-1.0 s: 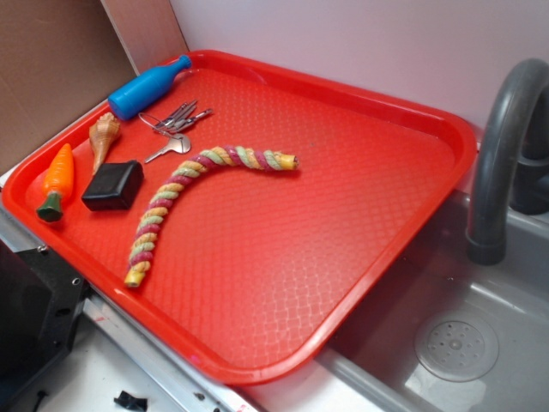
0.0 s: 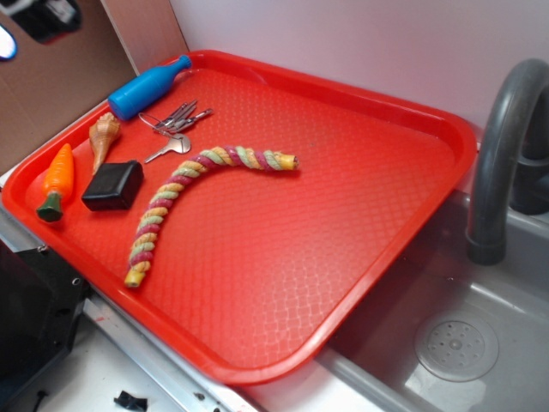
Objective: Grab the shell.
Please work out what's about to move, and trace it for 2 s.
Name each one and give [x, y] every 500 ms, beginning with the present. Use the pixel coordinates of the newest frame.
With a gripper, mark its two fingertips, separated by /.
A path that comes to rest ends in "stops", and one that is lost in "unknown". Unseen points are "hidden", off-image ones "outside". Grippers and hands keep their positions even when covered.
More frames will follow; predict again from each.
robot's right gripper: [13, 48]/[67, 25] [81, 80]/[129, 58] [89, 108]/[138, 96] [86, 139]/[135, 132] [95, 139]/[134, 134]

